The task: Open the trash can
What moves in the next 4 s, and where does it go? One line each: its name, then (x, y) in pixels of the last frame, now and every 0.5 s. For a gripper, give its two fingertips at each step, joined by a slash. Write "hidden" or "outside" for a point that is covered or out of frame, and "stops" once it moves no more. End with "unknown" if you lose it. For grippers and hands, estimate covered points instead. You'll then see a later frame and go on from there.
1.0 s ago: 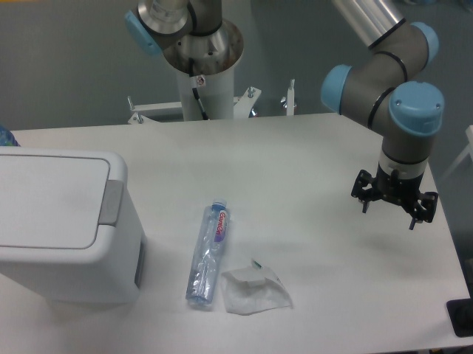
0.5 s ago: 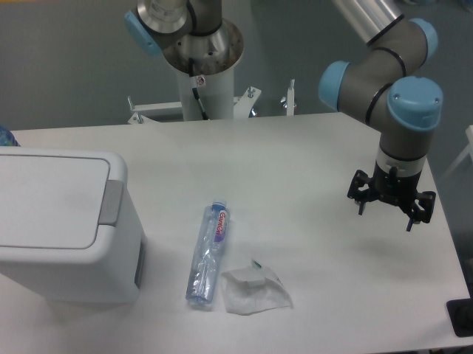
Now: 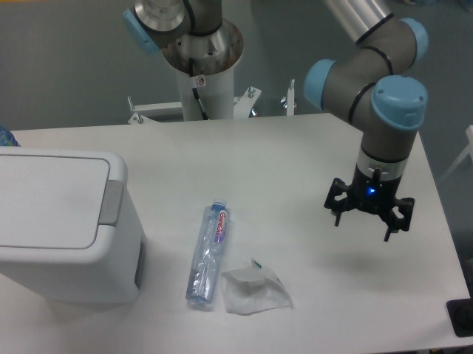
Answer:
gripper: (384, 235)/(340, 221) (353, 247)/(306, 239) (297, 239)/(243, 227) (194, 230)/(141, 211) (178, 229)/(125, 209) (172, 230)/(120, 209) (172, 229)/(120, 209) (208, 232)/(155, 213) (301, 227)/(255, 217)

